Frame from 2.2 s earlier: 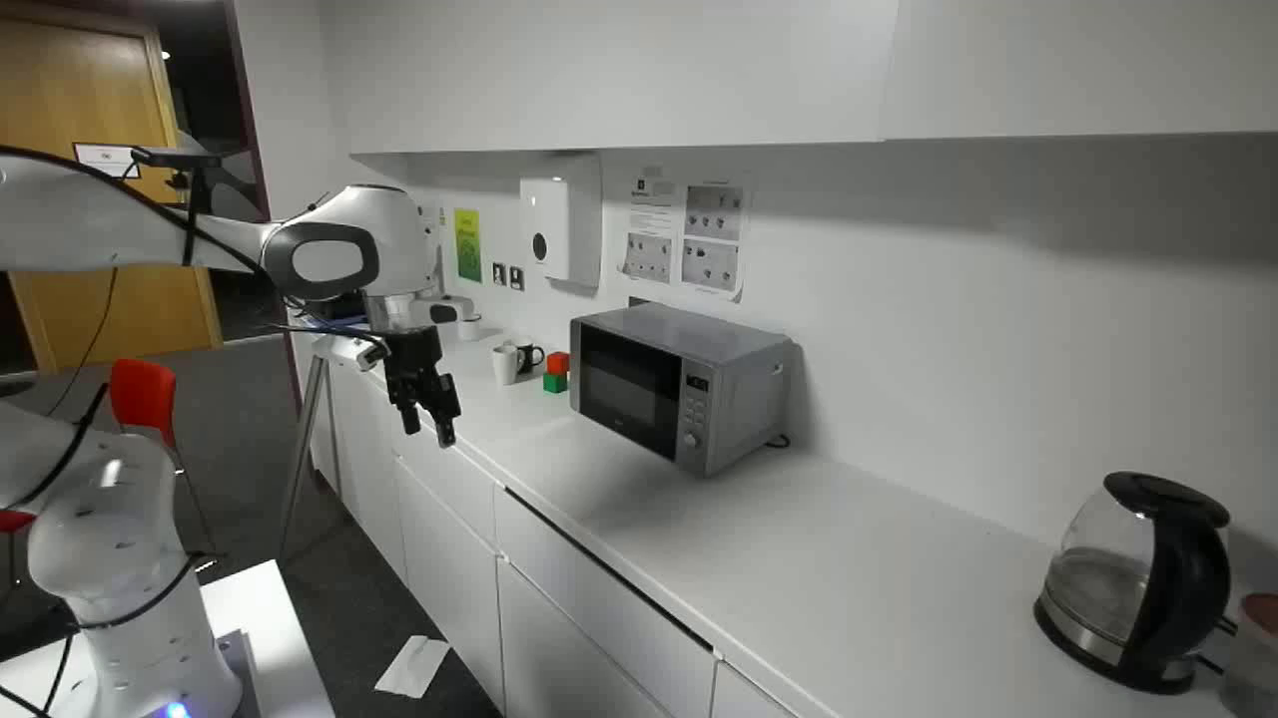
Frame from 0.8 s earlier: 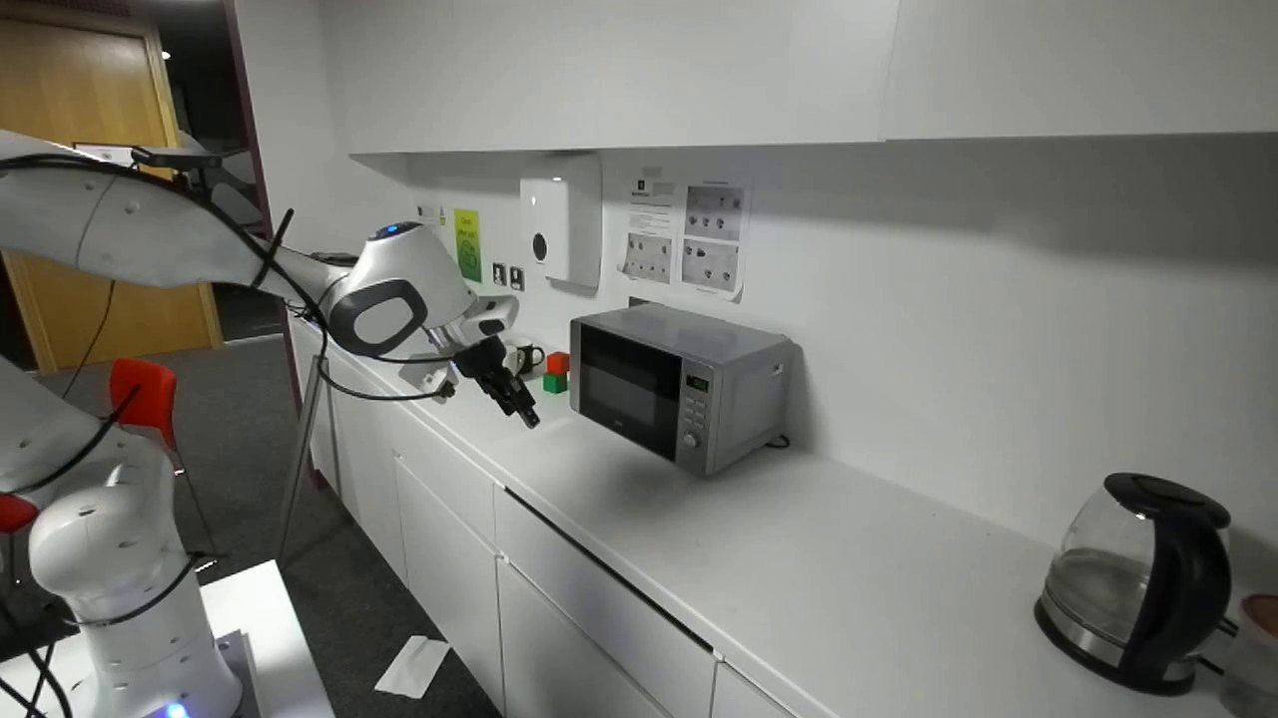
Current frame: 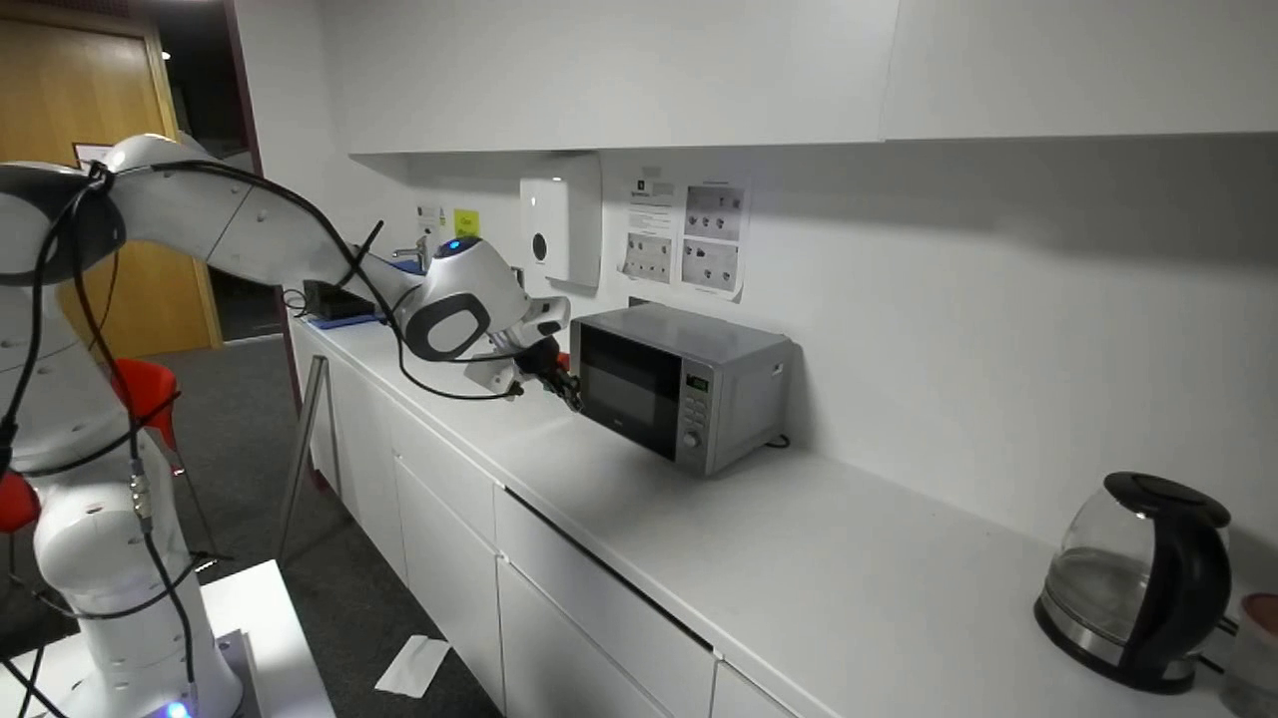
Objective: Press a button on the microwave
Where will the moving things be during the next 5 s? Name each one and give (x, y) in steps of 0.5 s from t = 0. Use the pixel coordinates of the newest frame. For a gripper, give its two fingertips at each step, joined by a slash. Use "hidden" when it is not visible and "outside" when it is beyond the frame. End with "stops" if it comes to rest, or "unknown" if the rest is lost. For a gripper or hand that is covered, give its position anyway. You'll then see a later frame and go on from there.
gripper: (579, 408)/(579, 408) (592, 404)/(592, 404) (592, 404)/(592, 404) (592, 412)/(592, 412) (611, 428)/(611, 428) (641, 428)/(641, 428) (657, 432)/(657, 432) (669, 435)/(669, 434) (682, 432)/(681, 432) (689, 429)/(689, 428) (694, 433)/(694, 433)

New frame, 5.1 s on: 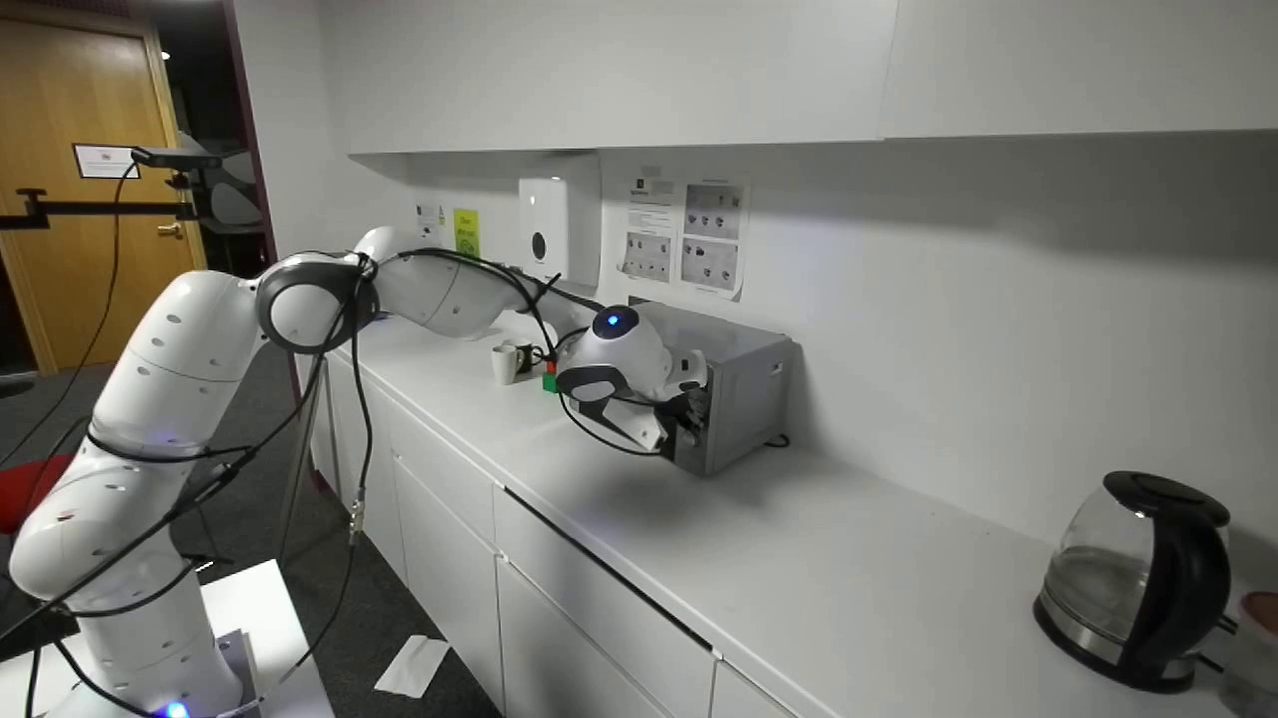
gripper: (695, 434)/(695, 434) (698, 435)/(697, 435) (698, 433)/(698, 433) (695, 431)/(695, 431) (692, 428)/(692, 428) (693, 429)/(693, 429) (683, 442)/(682, 442) (637, 433)/(636, 433) (627, 428)/(627, 428) (621, 411)/(621, 411) (630, 406)/(630, 405)

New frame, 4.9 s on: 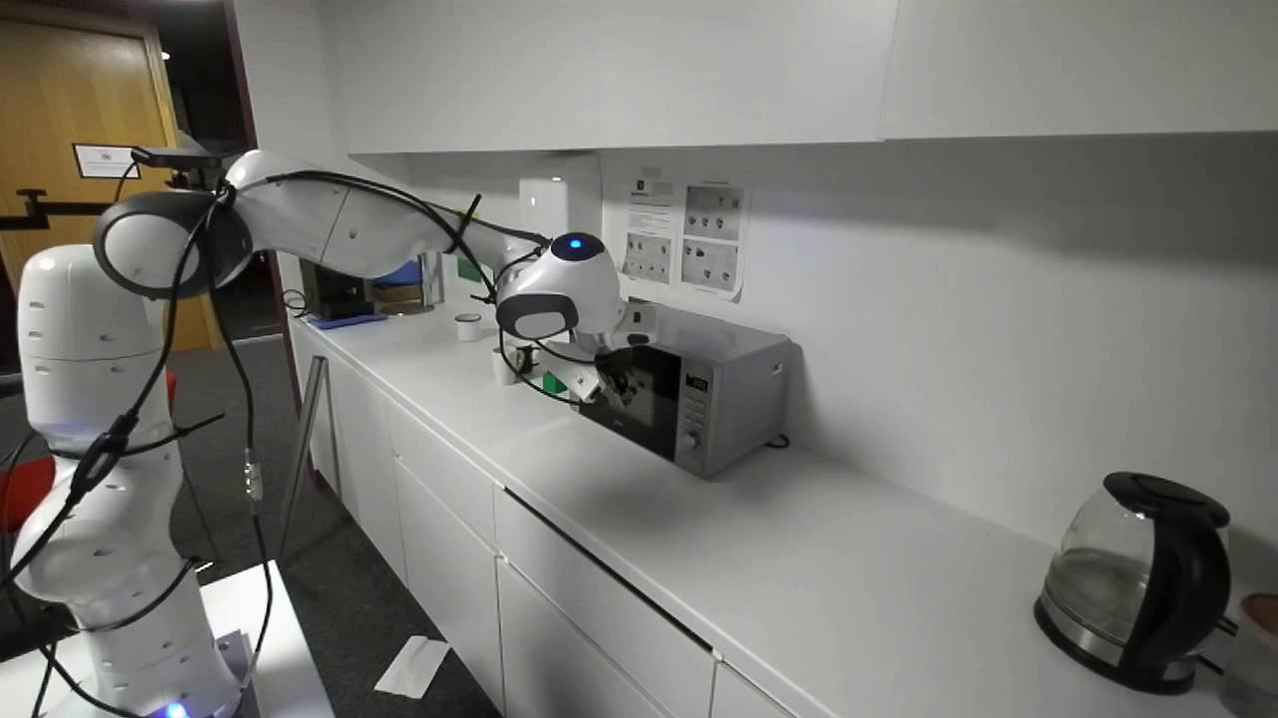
gripper: (627, 404)/(626, 404) (637, 406)/(637, 406) (651, 410)/(650, 409) (668, 420)/(668, 420) (673, 419)/(673, 419) (678, 425)/(678, 425) (683, 427)/(682, 426) (690, 435)/(689, 435) (684, 456)/(684, 456) (653, 467)/(653, 466) (629, 476)/(629, 476)

